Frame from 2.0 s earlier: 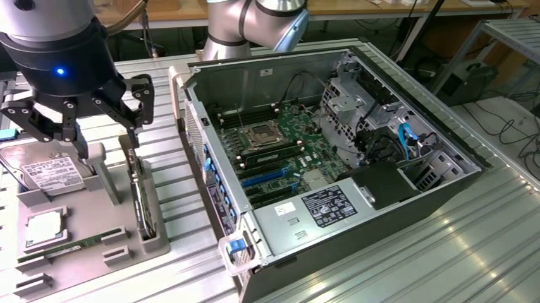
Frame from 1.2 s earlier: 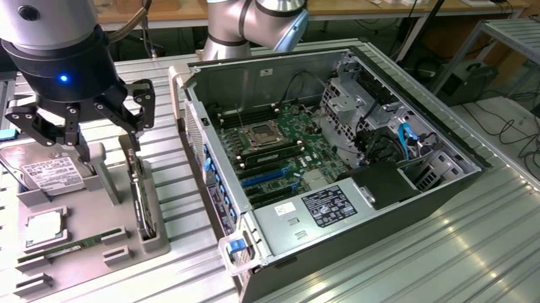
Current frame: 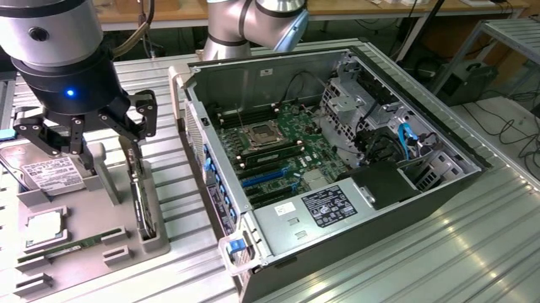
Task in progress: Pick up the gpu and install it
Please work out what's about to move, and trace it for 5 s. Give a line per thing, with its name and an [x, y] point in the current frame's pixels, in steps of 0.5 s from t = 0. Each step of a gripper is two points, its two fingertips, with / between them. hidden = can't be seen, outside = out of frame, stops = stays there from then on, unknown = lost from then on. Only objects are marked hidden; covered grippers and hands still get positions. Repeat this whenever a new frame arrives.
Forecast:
gripper: [138, 155]/[94, 164] [138, 157]/[95, 166] [139, 160]/[96, 169] [140, 162]/[97, 172] [141, 165]/[99, 174] [141, 165]/[99, 175] [141, 165]/[99, 175] [141, 167]/[100, 176] [144, 171]/[103, 181] [146, 176]/[104, 187] [147, 180]/[105, 190]

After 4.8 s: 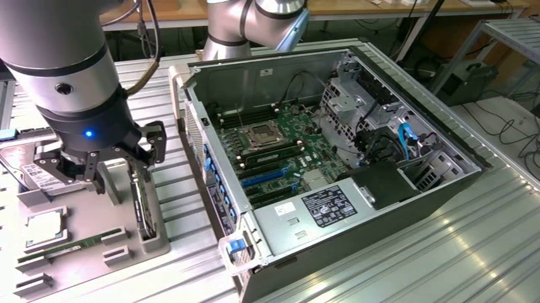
gripper: [147, 178]/[105, 189] [147, 181]/[106, 191] [148, 182]/[106, 192] [148, 184]/[107, 194] [149, 186]/[109, 197] [150, 188]/[110, 198] [152, 190]/[114, 200] [154, 200]/[128, 208] [148, 201]/[136, 205] [146, 197]/[134, 200] [145, 195]/[134, 198]

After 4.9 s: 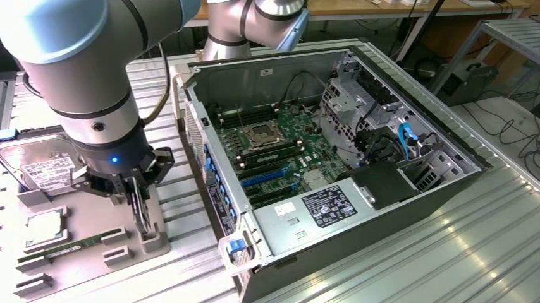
graphics card: [136, 186] [135, 184] [134, 182] [133, 181] [132, 179] [132, 177] [131, 176] [130, 174] [129, 172] stops
gripper: [145, 195]/[134, 199] [145, 193]/[133, 197] [144, 192]/[132, 195] [143, 189]/[131, 192] [142, 187]/[130, 190] [142, 185]/[130, 188] [141, 184]/[129, 187] [141, 182]/[128, 185] [140, 180]/[127, 183] [139, 178]/[126, 181] [138, 176]/[126, 179]

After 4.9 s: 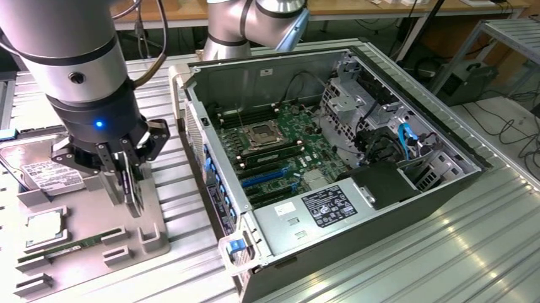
graphics card: [128, 168] [128, 167] [127, 166] [126, 164] [125, 161] [124, 158] [122, 155] [120, 151] [119, 147] [118, 144] [117, 142]
gripper: [139, 176]/[126, 180] [138, 175]/[125, 178] [138, 174]/[125, 177] [137, 172]/[124, 175] [136, 169]/[123, 172] [135, 166]/[121, 169] [134, 163]/[120, 166] [132, 159]/[118, 162] [131, 156]/[117, 159] stops

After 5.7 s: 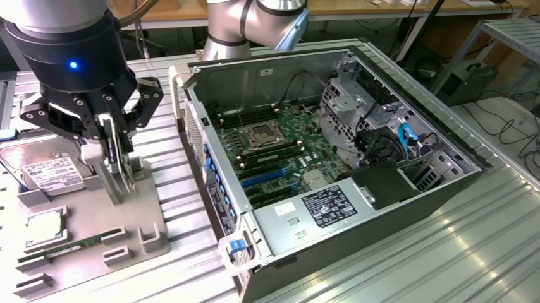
graphics card: [116, 140] [113, 133] [110, 128] [108, 123] [106, 119] [104, 114] [102, 110] [100, 105] [98, 102] stops
gripper: [128, 148]/[113, 151] [125, 142]/[110, 145] [123, 136]/[107, 139] [121, 130]/[105, 134] [119, 125]/[103, 128] [118, 120]/[101, 123] [116, 114]/[98, 117] [114, 109]/[96, 112] stops

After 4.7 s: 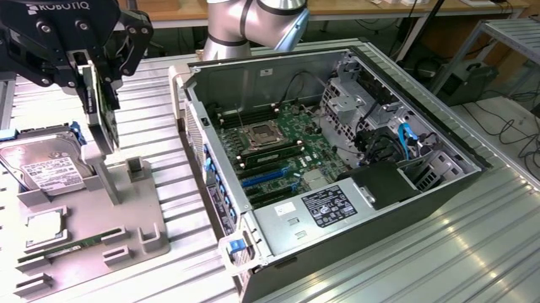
graphics card: [98, 101] [101, 101] [104, 100] [107, 100] [109, 99] [111, 99] [113, 99] [116, 98] [120, 97] [124, 97] [127, 97]
gripper: [113, 106]/[95, 109] [115, 105]/[98, 108] [118, 105]/[101, 108] [120, 105]/[102, 108] [122, 104]/[104, 107] [123, 104]/[106, 107] [126, 104]/[108, 107] [129, 103]/[111, 106] [131, 103]/[114, 106] [135, 102]/[118, 105] [138, 102]/[122, 104]

